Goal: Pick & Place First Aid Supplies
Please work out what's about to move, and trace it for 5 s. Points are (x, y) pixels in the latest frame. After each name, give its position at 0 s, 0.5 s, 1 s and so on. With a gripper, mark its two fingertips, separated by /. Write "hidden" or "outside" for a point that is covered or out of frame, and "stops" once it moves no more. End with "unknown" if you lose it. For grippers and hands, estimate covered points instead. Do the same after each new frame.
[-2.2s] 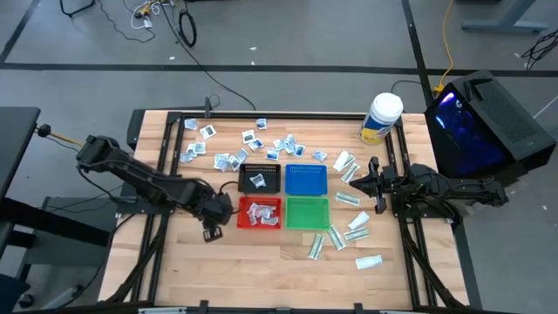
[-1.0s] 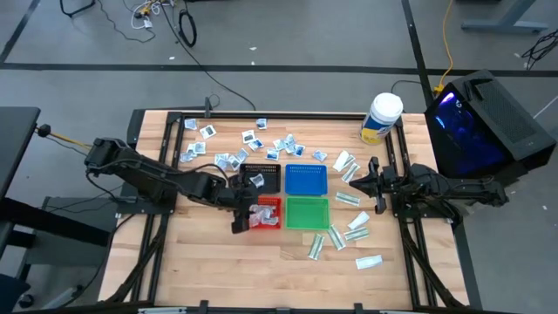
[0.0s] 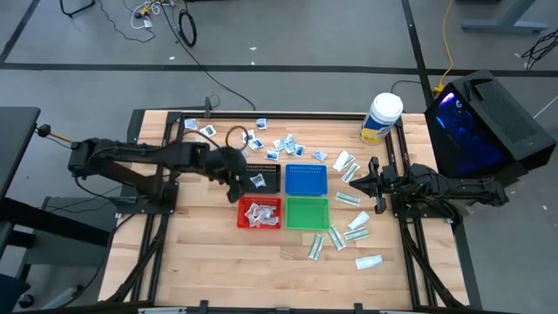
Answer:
robot's left gripper: (244, 175)/(249, 187) (233, 154)/(238, 166) (228, 136)/(234, 147) (222, 146)/(228, 156) (228, 148)/(232, 159) (236, 150)/(232, 163) (238, 155)/(233, 168) (240, 153)/(234, 167) (238, 153)/(234, 167) (238, 155)/(233, 169) (238, 159)/(232, 172)

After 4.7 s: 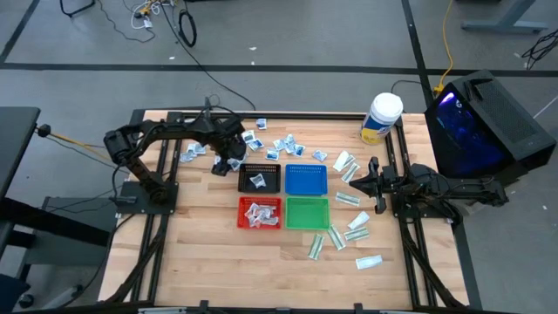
robot's left gripper: (239, 155)/(233, 169) (238, 159)/(232, 172) (237, 162)/(233, 170) (236, 163)/(233, 169) (235, 164)/(233, 169) (236, 162)/(234, 167) (233, 156)/(231, 162) (233, 150)/(231, 156) (233, 154)/(232, 159) (236, 152)/(232, 163) (235, 155)/(231, 166)

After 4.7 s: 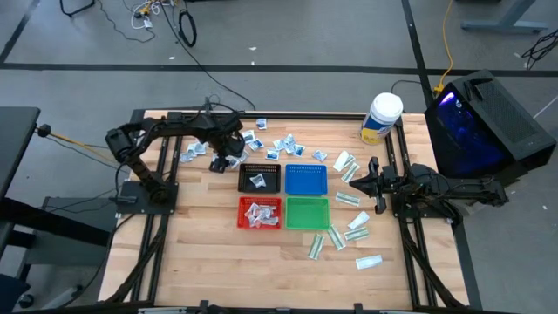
blue and white wipe packet: (233, 161) (233, 161) (234, 161) (238, 161) (243, 161) (249, 164) (257, 172) (265, 180) stops
robot's left gripper: (235, 154)/(231, 165) (235, 156)/(231, 166) (234, 159)/(232, 164) (232, 153)/(230, 158) (236, 151)/(235, 156) (255, 162)/(254, 167) (262, 173)/(260, 178) (265, 167)/(261, 181) (258, 150)/(259, 166) (232, 143)/(236, 157) (217, 145)/(224, 158)

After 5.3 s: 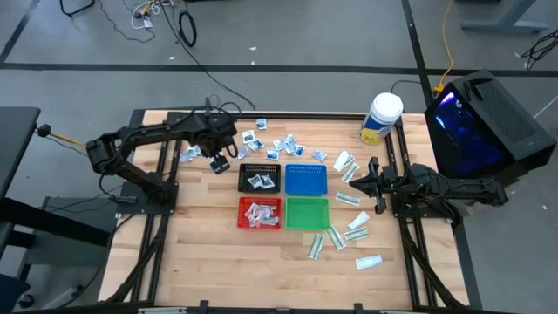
robot's left gripper: (214, 152)/(220, 164) (213, 158)/(220, 169) (215, 158)/(224, 172) (214, 161)/(223, 175) (215, 162)/(224, 176) (214, 160)/(223, 175) (215, 162)/(224, 177) (216, 165)/(223, 175) stops

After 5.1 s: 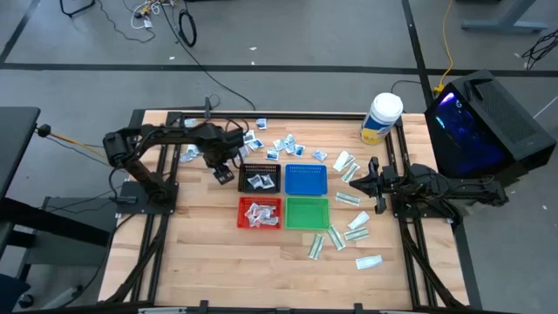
blue and white wipe packet: hidden (239, 154) hidden hidden hidden (256, 177) stops
robot's left gripper: (217, 167)/(222, 176) (235, 156)/(238, 166) (253, 155)/(256, 165) (257, 168)/(259, 177) (256, 166)/(259, 180) (249, 161)/(252, 178) (224, 152)/(232, 168) (219, 150)/(225, 167) (219, 153)/(228, 170) (215, 156)/(224, 172) (216, 158)/(226, 172)

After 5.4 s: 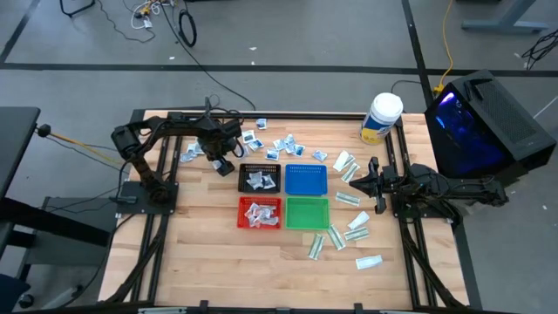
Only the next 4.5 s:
blue and white wipe packet: (220, 164) (220, 163) hidden hidden hidden hidden hidden (261, 163) (264, 172) (266, 178)
robot's left gripper: (215, 158)/(225, 172) (216, 160)/(223, 170) (218, 162)/(222, 169) (217, 163)/(222, 169) (218, 161)/(222, 168) (220, 155)/(225, 162) (235, 154)/(238, 162) (252, 160)/(254, 169) (257, 162)/(259, 171) (256, 160)/(259, 174)

